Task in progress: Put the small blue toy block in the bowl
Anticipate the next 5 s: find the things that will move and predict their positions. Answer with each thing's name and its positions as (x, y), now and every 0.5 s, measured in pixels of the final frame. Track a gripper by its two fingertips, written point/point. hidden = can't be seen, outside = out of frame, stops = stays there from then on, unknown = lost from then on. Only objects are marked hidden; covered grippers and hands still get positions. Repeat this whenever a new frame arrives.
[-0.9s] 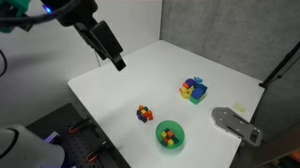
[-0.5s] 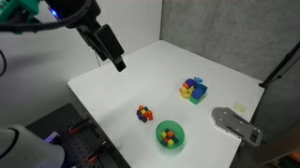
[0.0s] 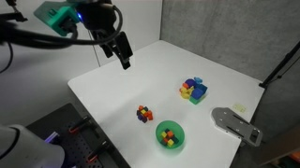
gripper: (126, 69)/(111, 58) (134, 79)/(121, 67) (143, 86)/(131, 75) (149, 93)/(139, 82) (150, 95)/(140, 85) (155, 101)/(146, 91) (159, 105)/(152, 96) (160, 110)/(153, 100) (159, 114)/(152, 105) (156, 116)/(149, 107) (152, 118)/(145, 109)

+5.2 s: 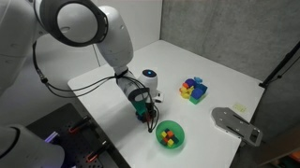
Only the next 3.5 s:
small orange block: (150, 113) hidden hidden hidden hidden hidden hidden (160, 138)
gripper: (151, 118)/(145, 110) (150, 115)/(148, 112) (156, 110)/(154, 107) (164, 117)/(162, 113) (167, 131)/(164, 122) (162, 123)/(155, 109) (156, 97)/(147, 86) unknown

